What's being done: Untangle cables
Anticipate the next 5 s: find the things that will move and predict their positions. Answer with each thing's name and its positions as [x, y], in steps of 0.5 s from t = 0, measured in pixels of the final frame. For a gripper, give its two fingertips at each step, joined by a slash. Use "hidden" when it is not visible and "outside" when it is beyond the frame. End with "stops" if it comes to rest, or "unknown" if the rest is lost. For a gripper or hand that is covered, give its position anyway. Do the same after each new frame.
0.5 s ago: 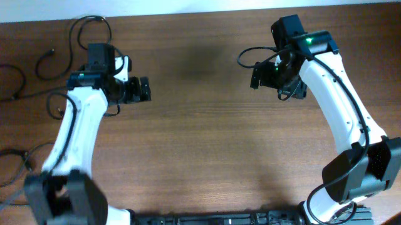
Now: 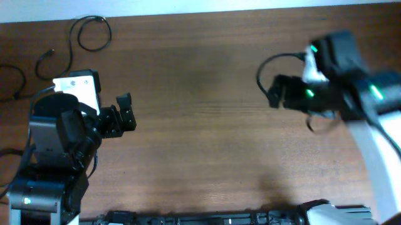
robot's left gripper: [88, 99]/[130, 95] [88, 100]/[129, 95] [88, 100]/[129, 96] [88, 100]/[129, 96] [88, 100]/[129, 95] [88, 100]/[129, 96] [88, 100]/[129, 96] [100, 141]/[137, 137] [116, 130]/[148, 131] [104, 133]/[137, 131] [104, 134]/[137, 131]
robot's right gripper: [267, 94]/[302, 101] [296, 147]/[332, 151] [279, 122]/[312, 112] [286, 119]/[320, 112] [287, 119]/[321, 116] [284, 123]/[317, 120] stops

